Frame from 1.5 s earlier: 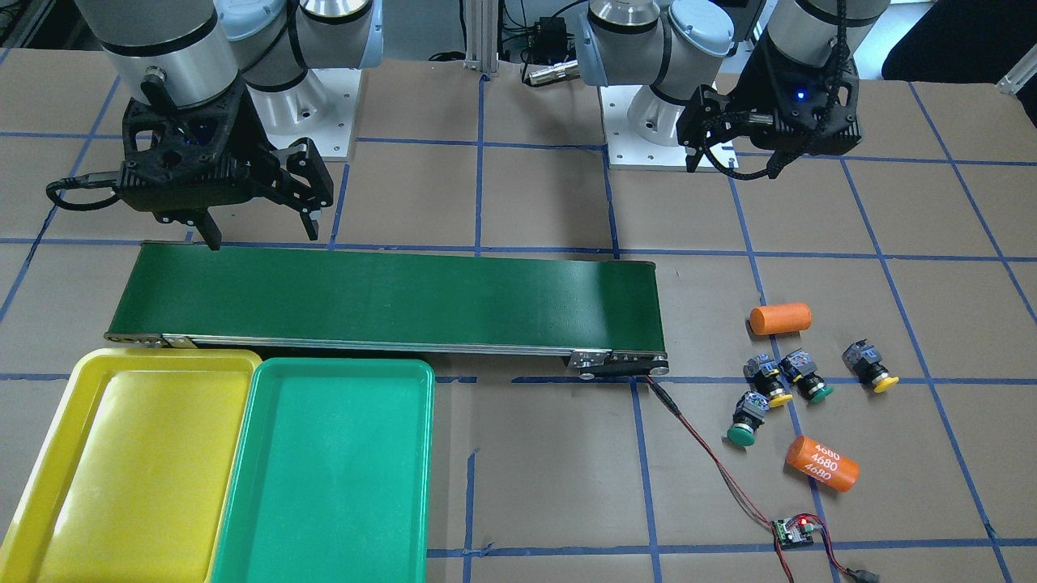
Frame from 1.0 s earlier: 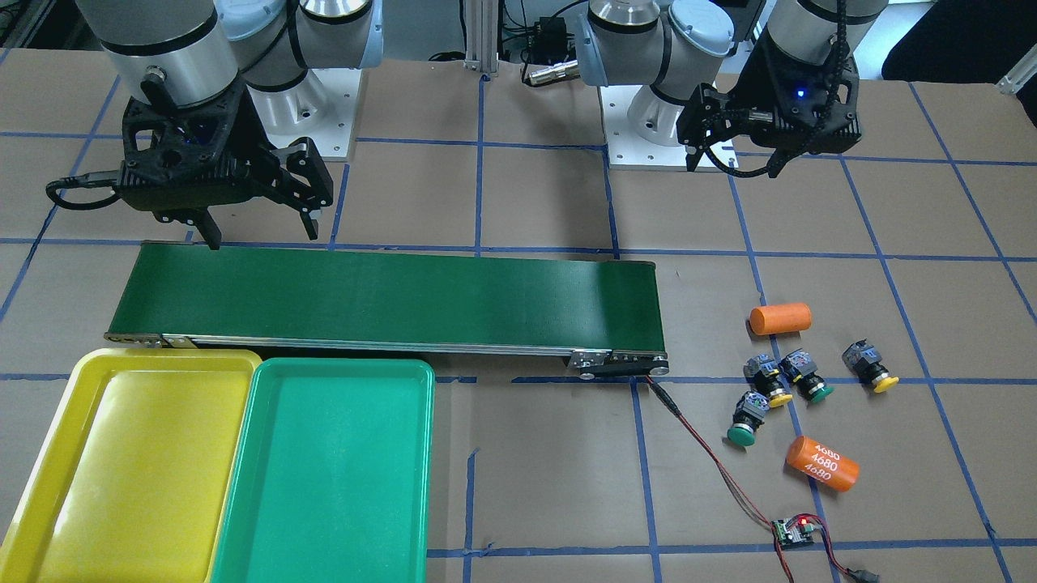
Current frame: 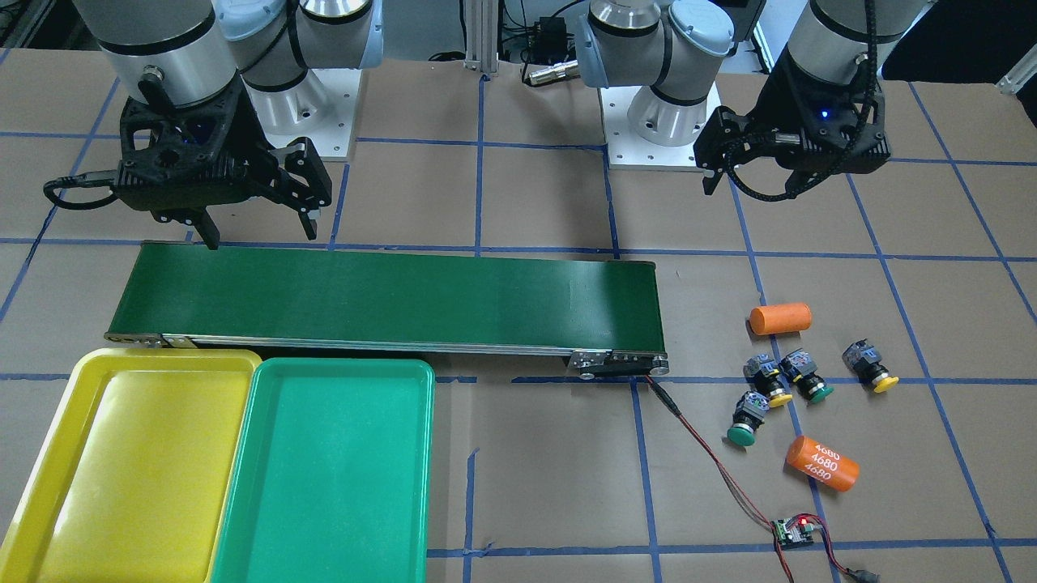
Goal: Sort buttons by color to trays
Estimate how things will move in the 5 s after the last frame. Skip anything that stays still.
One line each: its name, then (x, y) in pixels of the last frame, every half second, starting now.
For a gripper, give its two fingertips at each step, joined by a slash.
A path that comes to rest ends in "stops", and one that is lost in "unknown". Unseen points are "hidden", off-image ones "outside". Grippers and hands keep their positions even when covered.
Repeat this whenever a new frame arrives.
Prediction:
robot's left gripper: (784, 194)/(709, 190) (792, 200)/(718, 198) (800, 220)/(725, 219) (813, 237)/(737, 238) (832, 247)/(759, 255) (852, 278)/(788, 297) (853, 327)/(799, 355) (863, 386)/(815, 418) (859, 412)/(817, 445) (844, 427)/(803, 460) (843, 438)/(804, 471)
robot's right gripper: (310, 235)/(221, 244) (311, 234)/(222, 243) (305, 231)/(214, 239) (300, 225)/(208, 233) (301, 224)/(209, 232) (302, 223)/(210, 231) (303, 218)/(211, 226) (301, 216)/(210, 223) stops

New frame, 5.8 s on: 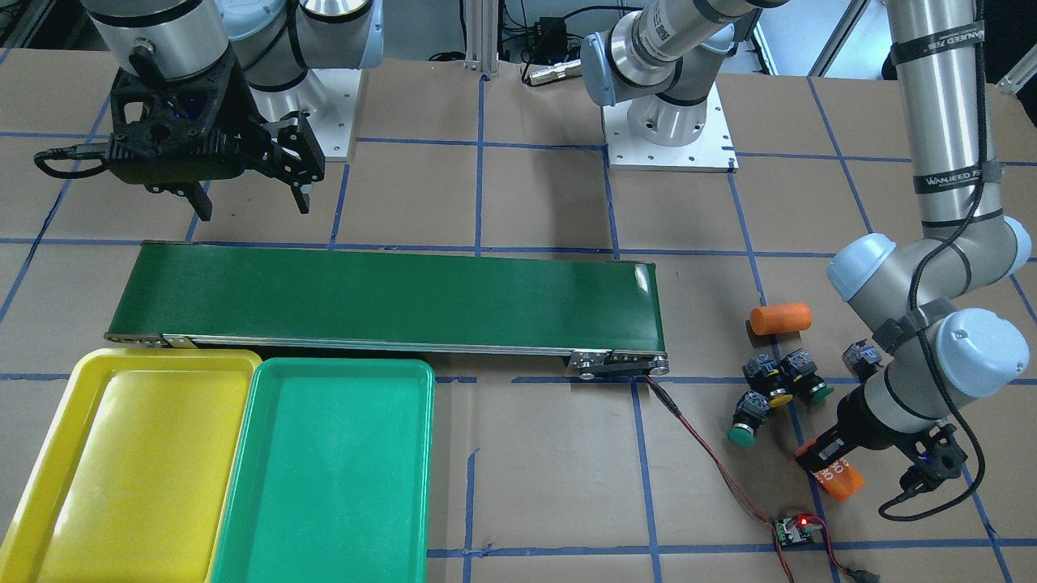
orange cylinder marked 4680: (830, 468) (787, 422) (744, 376) (700, 329) (667, 315) (642, 305) (635, 303) (622, 306) (609, 307) (596, 306) (581, 305)
robot's left gripper: (822, 448)/(802, 464) (834, 425)/(816, 445) (787, 354)/(775, 378) (682, 314)/(677, 340) (631, 297)/(630, 324) (624, 292)/(622, 318) (620, 291)/(618, 317) (607, 276)/(604, 319) (646, 259)/(633, 305) (765, 263)/(743, 305) (826, 261)/(805, 300)

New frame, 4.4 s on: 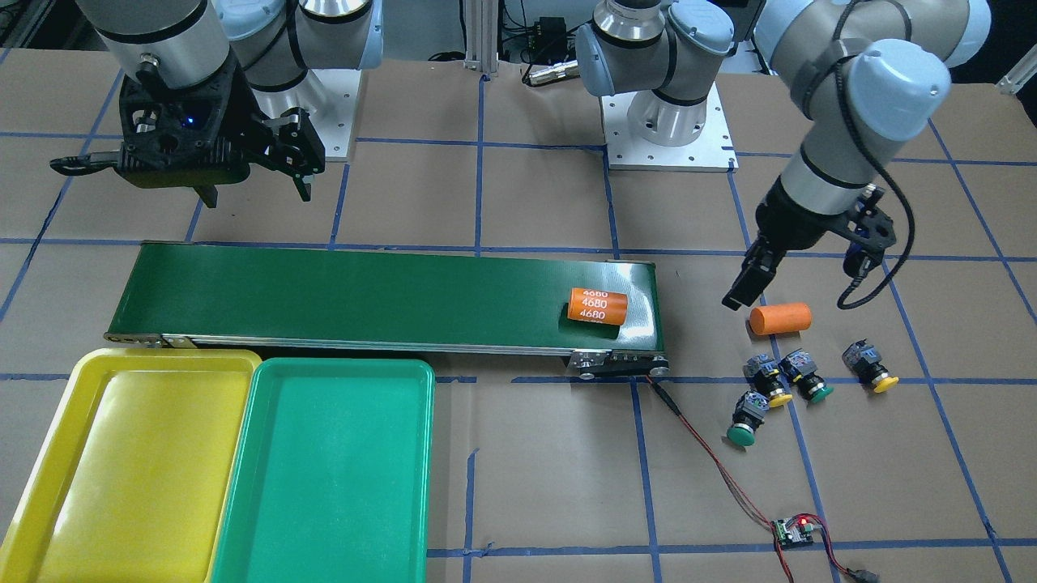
orange cylinder marked 4680: (598, 306) (583, 305) (569, 305) (554, 304) (540, 304) (525, 303) (511, 303) (496, 303) (481, 302) (467, 301) (453, 301)
robot's left gripper: (750, 262)/(729, 305) (822, 262)/(800, 301) (842, 253)/(826, 294) (841, 252)/(829, 294) (818, 257)/(817, 304) (800, 278)/(797, 324) (792, 285)/(788, 330) (786, 287)/(781, 332) (784, 287)/(779, 333) (780, 294)/(776, 330) (788, 301)/(786, 325)

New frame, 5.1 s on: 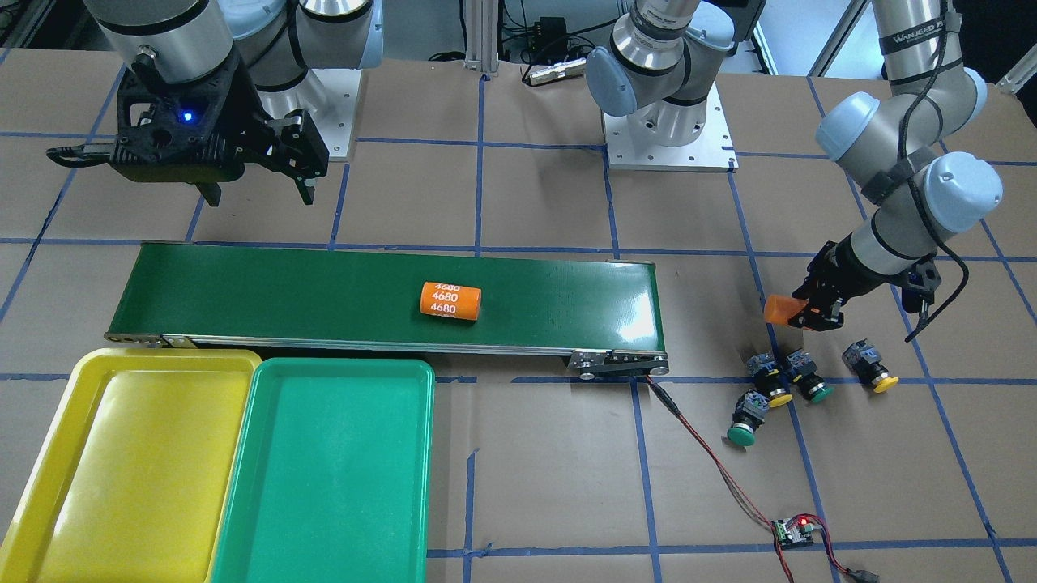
orange cylinder marked 4680: (450, 301) (434, 301) (420, 300) (407, 299) (394, 296) (381, 294) (368, 291) (354, 289) (341, 288) (327, 287) (313, 287)
plain orange cylinder: (792, 311) (781, 299) (707, 291) (642, 286) (638, 289) (635, 292) (632, 296) (631, 300) (620, 300) (606, 299) (593, 298)
robot's left gripper: (795, 300)/(793, 324) (790, 288)/(790, 313) (696, 281)/(699, 310) (641, 270)/(641, 298) (637, 270)/(636, 298) (635, 278)/(634, 306) (634, 281)/(634, 309) (634, 282)/(634, 310) (637, 267)/(636, 321) (671, 264)/(664, 318) (789, 273)/(774, 321)

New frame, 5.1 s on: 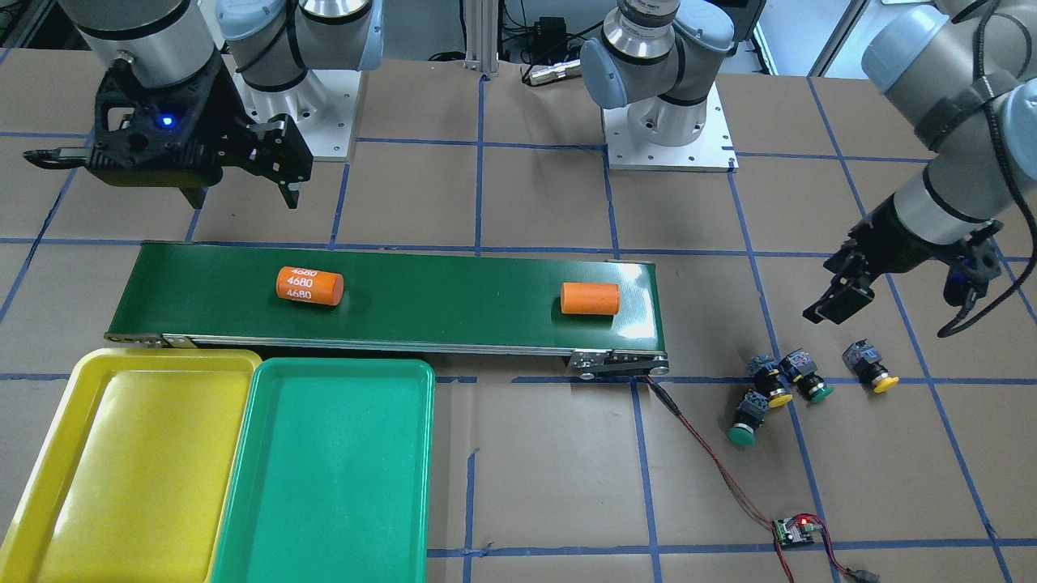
orange cylinder marked 4680: (309, 287) (296, 286) (281, 285) (264, 283) (250, 283) (236, 282) (221, 281) (206, 281) (191, 280) (176, 280) (163, 280)
plain orange cylinder: (590, 298) (577, 298) (563, 297) (546, 296) (532, 296) (517, 296) (504, 296) (490, 295) (477, 295) (464, 294) (451, 293)
yellow push button: (870, 366) (870, 366) (870, 366) (870, 366) (870, 366) (870, 366) (864, 343) (855, 312) (834, 285) (771, 273) (724, 274)
robot's left gripper: (821, 273)/(802, 318) (895, 271)/(861, 304) (915, 298)/(874, 322) (908, 344)/(861, 357) (894, 355)/(848, 366) (884, 366)/(848, 373) (874, 368)/(857, 371) (880, 336)/(861, 337) (832, 288)/(810, 286) (766, 275)/(744, 272) (720, 273)/(699, 271)
robot's right gripper: (289, 204)/(203, 204) (229, 195)/(142, 194) (200, 175)/(109, 172) (184, 174)/(95, 197) (196, 179)/(117, 215) (233, 182)/(175, 234) (242, 199)/(199, 257) (249, 216)/(210, 274) (258, 230)/(222, 286) (266, 237)/(234, 291) (275, 246)/(255, 299)

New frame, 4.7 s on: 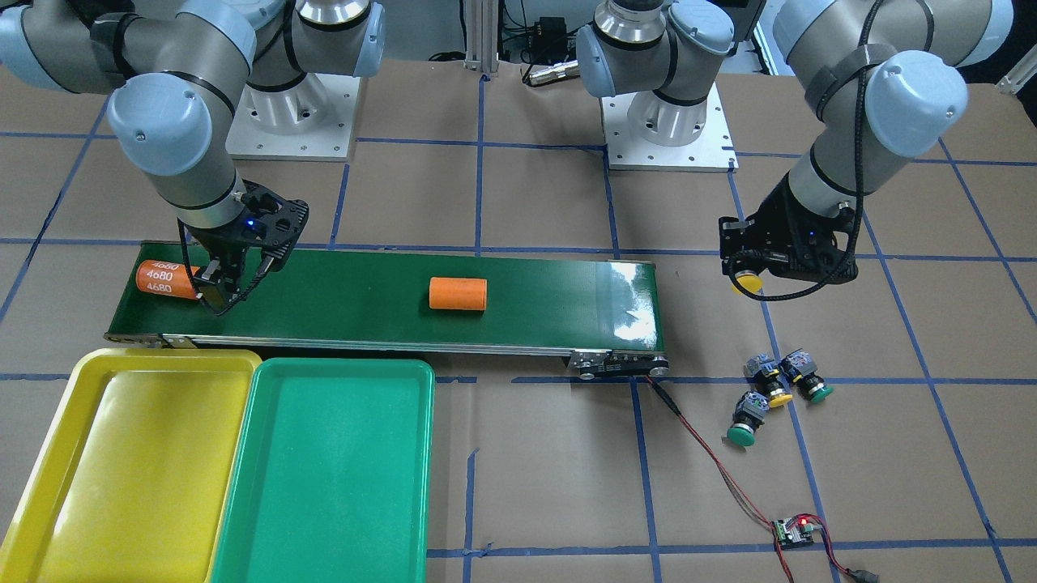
orange cylinder marked 4680: (170, 280) (157, 279) (144, 278) (130, 277) (107, 272) (96, 268) stops
plain orange cylinder: (459, 293) (445, 293) (431, 292) (417, 292) (403, 291) (390, 291) (377, 291) (362, 290) (347, 289) (332, 288) (317, 288)
yellow push button: (744, 267) (710, 279) (676, 292) (642, 304) (629, 312) (616, 317) (602, 319) (589, 319) (574, 318) (560, 317) (545, 317)
robot's left gripper: (746, 273)/(724, 270) (697, 272)/(676, 270) (663, 288)/(642, 286) (650, 308)/(630, 306) (637, 322)/(618, 320) (644, 311)/(604, 305) (667, 290)/(609, 282) (780, 286)/(719, 288) (874, 315)/(817, 319) (872, 350)/(820, 355) (857, 364)/(807, 369)
robot's right gripper: (270, 242)/(242, 295) (272, 250)/(255, 303) (268, 251)/(252, 304) (266, 251)/(250, 305) (265, 256)/(249, 309) (265, 258)/(248, 311) (265, 258)/(248, 311) (266, 257)/(249, 311) (268, 256)/(252, 309) (281, 256)/(267, 310) (285, 258)/(272, 311)

